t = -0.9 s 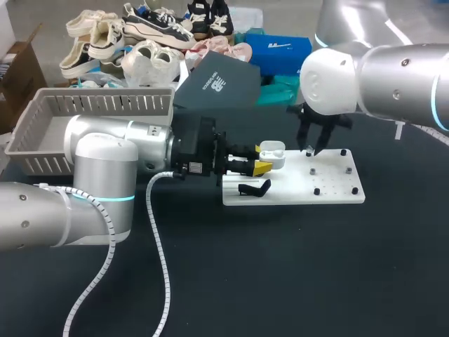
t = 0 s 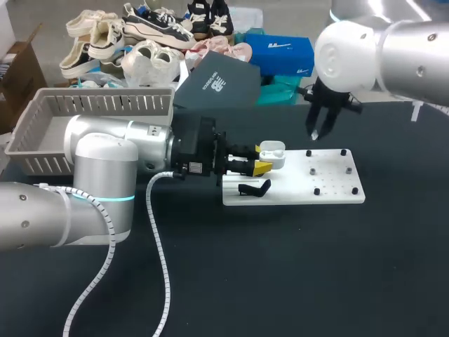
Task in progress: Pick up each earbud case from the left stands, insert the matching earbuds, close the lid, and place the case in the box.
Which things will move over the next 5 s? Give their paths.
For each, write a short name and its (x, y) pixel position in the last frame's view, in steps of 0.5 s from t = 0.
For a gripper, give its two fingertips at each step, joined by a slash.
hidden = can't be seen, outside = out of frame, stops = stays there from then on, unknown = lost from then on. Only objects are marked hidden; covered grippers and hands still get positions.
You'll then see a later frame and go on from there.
white earbud: (314, 136) (324, 121) (295, 124) (274, 132) (274, 136) (274, 140) (271, 146) (270, 148) stops
robot's right gripper: (313, 134)/(319, 136) (323, 121)/(330, 122) (295, 123)/(302, 123) (273, 132)/(280, 131) (272, 136)/(279, 135) (273, 139)/(280, 139) (268, 146)/(275, 145) (267, 148)/(273, 147) (266, 149)/(272, 148) stops

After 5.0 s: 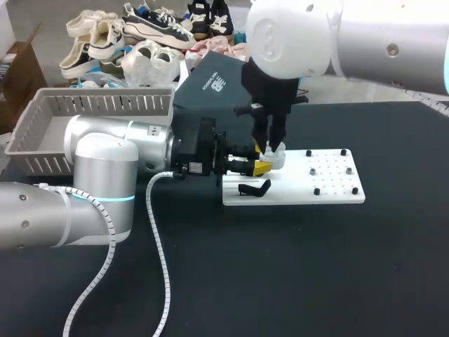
white earbud case: (272, 155) (272, 155) (272, 155) (272, 155) (272, 155) (272, 155) (272, 155) (272, 156) (272, 156) (272, 158) (237, 141)
robot's left gripper: (271, 158)/(271, 167) (271, 158)/(271, 167) (271, 158)/(271, 167) (271, 158)/(271, 167) (271, 158)/(271, 167) (271, 158)/(271, 167) (271, 158)/(271, 167) (271, 158)/(271, 167) (271, 158)/(271, 167) (271, 158)/(271, 167) (237, 140)/(238, 148)
robot's right gripper: (265, 152)/(271, 150) (262, 153)/(273, 150) (261, 144)/(278, 140) (274, 151)/(296, 145) (278, 158)/(299, 152) (275, 157)/(297, 151) (274, 132)/(314, 126) (276, 135)/(317, 130) (280, 143)/(321, 138) (282, 139)/(324, 135) (296, 130)/(338, 127)

